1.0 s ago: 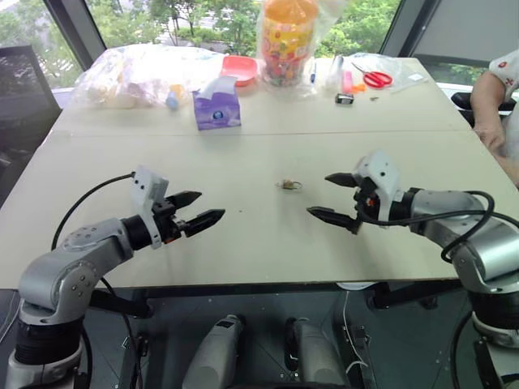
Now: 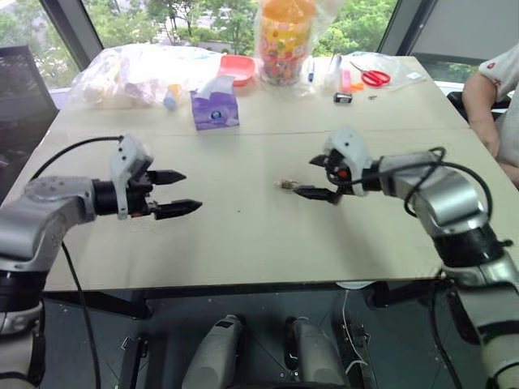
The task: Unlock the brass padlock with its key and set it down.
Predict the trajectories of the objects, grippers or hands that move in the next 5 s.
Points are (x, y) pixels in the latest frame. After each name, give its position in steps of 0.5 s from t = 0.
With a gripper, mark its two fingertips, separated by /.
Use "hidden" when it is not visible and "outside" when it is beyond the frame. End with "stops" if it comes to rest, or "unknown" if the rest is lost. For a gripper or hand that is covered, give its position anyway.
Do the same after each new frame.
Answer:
brass padlock: (289, 185) (283, 184) (276, 180) (263, 154) (262, 150) (260, 151) (259, 158) (260, 160) (257, 156) (255, 153) (254, 150)
small silver key: (278, 185) (271, 184) (264, 179) (249, 154) (247, 149) (245, 149) (244, 156) (245, 159) (242, 156) hidden hidden
left gripper: (203, 203)/(187, 177) (220, 208)/(207, 179) (222, 198)/(207, 172) (232, 153)/(221, 142) (246, 147)/(242, 141) (248, 151)/(244, 147) (247, 158)/(246, 154) (248, 162)/(246, 156) (247, 164)/(241, 151) (254, 155)/(249, 146) (253, 153)/(249, 144)
right gripper: (293, 190)/(309, 162) (271, 195)/(282, 170) (267, 183)/(272, 174) (254, 160)/(256, 148) (252, 155)/(254, 142) (250, 156)/(252, 143) (249, 164)/(250, 150) (250, 166)/(252, 152) (247, 163)/(249, 148) (249, 159)/(252, 143) (256, 152)/(268, 126)

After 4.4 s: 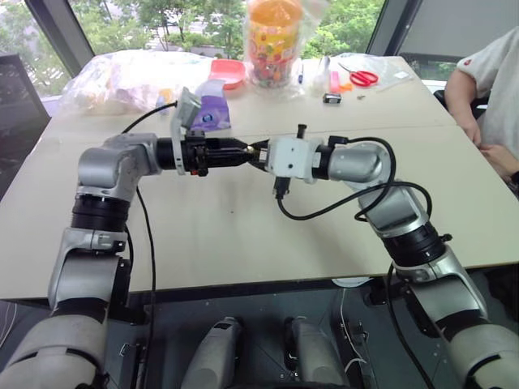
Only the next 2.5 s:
right gripper: (247, 160)/(249, 146) (255, 153)/(265, 130) (262, 146)/(281, 113) (267, 137)/(293, 98) (262, 142)/(286, 105) (262, 151)/(285, 115)

